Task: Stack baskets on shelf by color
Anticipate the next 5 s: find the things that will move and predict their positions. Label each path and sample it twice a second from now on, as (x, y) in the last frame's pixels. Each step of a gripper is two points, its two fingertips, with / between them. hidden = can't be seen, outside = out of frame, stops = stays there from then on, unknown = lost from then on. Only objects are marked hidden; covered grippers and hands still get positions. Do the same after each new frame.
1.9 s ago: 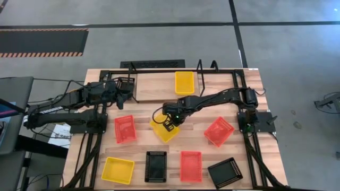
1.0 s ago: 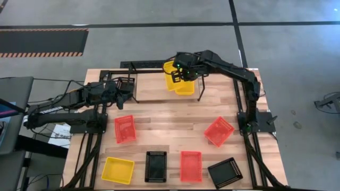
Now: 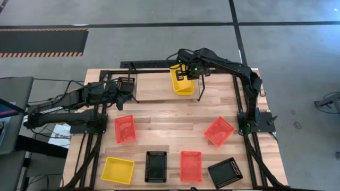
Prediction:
yellow basket: (181, 77) (182, 79) (181, 81) (181, 82) (181, 82) (181, 83) (181, 84) stops
robot's left gripper: (131, 92)/(133, 95) (131, 92)/(133, 95) (131, 92)/(133, 95) (131, 92)/(133, 95) (131, 92)/(133, 95) (131, 92)/(133, 95) (131, 92)/(133, 95) (131, 92)/(133, 95) (128, 94)/(131, 96) (117, 100)/(118, 101) (112, 94)/(115, 94)
robot's right gripper: (190, 79)/(190, 79) (190, 79)/(190, 79) (189, 83)/(189, 83) (189, 82)/(189, 82) (188, 82)/(189, 82) (187, 83)/(189, 82) (188, 84)/(188, 84) (188, 90)/(188, 90) (189, 79)/(189, 79) (201, 76)/(201, 76) (201, 75)/(201, 75)

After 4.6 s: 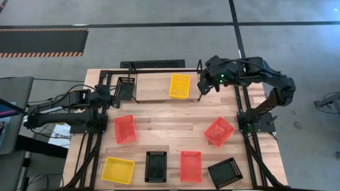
black basket: (124, 89) (124, 89) (124, 89) (124, 89) (125, 89) (118, 82) (107, 69) (109, 64) (131, 68) (153, 72) (158, 82)
robot's left gripper: (115, 97)/(117, 98) (112, 94)/(116, 94) (111, 92)/(117, 93) (113, 90)/(119, 91) (115, 91)/(118, 92) (111, 92)/(111, 92) (96, 78)/(96, 78) (100, 65)/(100, 65) (142, 63)/(142, 63) (144, 74)/(144, 74) (148, 83)/(148, 83)
robot's right gripper: (201, 76)/(201, 76) (200, 74)/(200, 74) (202, 72)/(203, 70) (204, 75)/(205, 73) (203, 74)/(204, 72) (204, 75)/(205, 73) (204, 75)/(205, 73) (203, 76)/(203, 74) (199, 78)/(200, 76) (201, 80)/(202, 78) (202, 85)/(203, 83)

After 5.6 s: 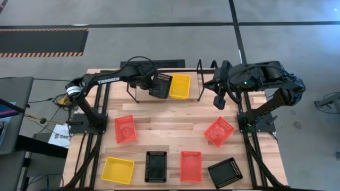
yellow basket: (180, 86) (183, 86) (185, 87) (187, 87) stops
yellow basket: (180, 87) (183, 87) (185, 87) (187, 87) stops
black basket: (160, 86) (161, 84) (163, 83) (167, 84) stops
robot's left gripper: (152, 87)/(152, 87) (154, 85)/(154, 85) (156, 88)/(156, 88) (162, 89)/(162, 89) (161, 85)/(161, 85) (159, 85)/(162, 85) (154, 80)/(157, 82) (142, 99)/(144, 103) (126, 132)/(125, 137) (122, 155)/(121, 160) (118, 158)/(117, 163)
robot's right gripper: (203, 87)/(204, 85) (203, 89)/(204, 86) (203, 91)/(204, 89) stops

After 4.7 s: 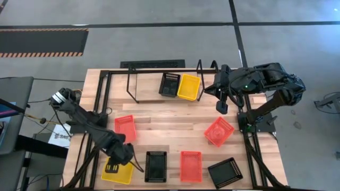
yellow basket: (118, 170) (118, 170) (118, 168) (134, 154) (146, 106) (153, 95) (159, 94) (164, 95) (167, 98) (170, 102) (176, 97)
black basket: (156, 167) (156, 167) (156, 167) (162, 166) stops
robot's left gripper: (119, 157)/(118, 161) (117, 157)/(116, 161) (118, 154)/(117, 158) (131, 147)/(131, 147) (135, 96)/(135, 96) (141, 86)/(141, 86) (153, 89)/(153, 89) (155, 90)/(155, 90) (156, 92)/(156, 92) (158, 89)/(159, 91) (150, 80)/(152, 87)
robot's right gripper: (204, 93)/(204, 91) (204, 93)/(204, 91) (204, 93)/(204, 91) (204, 93)/(204, 91) (195, 89)/(196, 86) (174, 87)/(175, 85) (176, 93)/(179, 87) (172, 92)/(175, 84) (175, 86)/(175, 85) (176, 87)/(176, 87) (184, 87)/(184, 87)

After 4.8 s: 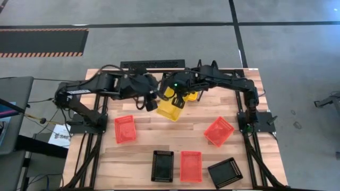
yellow basket: (172, 104) (183, 86) (190, 78) (189, 80) (189, 79) (189, 80) (190, 83) stops
robot's left gripper: (159, 82)/(162, 89) (131, 85)/(134, 92) stops
robot's right gripper: (177, 89)/(177, 89) (187, 78)/(187, 78) (191, 67)/(191, 67) (189, 73)/(189, 73) (191, 71)/(191, 71) (191, 71)/(191, 71) (193, 76)/(193, 76) (193, 77)/(193, 75) (193, 76)/(194, 75) (195, 73)/(195, 70) (187, 83)/(188, 81)

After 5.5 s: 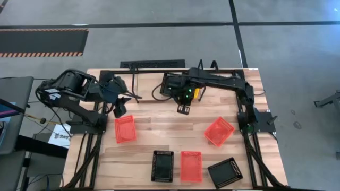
robot's left gripper: (128, 92)/(130, 98) (114, 106)/(117, 110) (113, 109)/(117, 111) (120, 117)/(121, 121) (121, 114)/(122, 120) (122, 115)/(122, 121) (121, 113)/(122, 118) stops
robot's right gripper: (184, 104)/(184, 102) (189, 101)/(190, 98) (199, 91)/(201, 89) stops

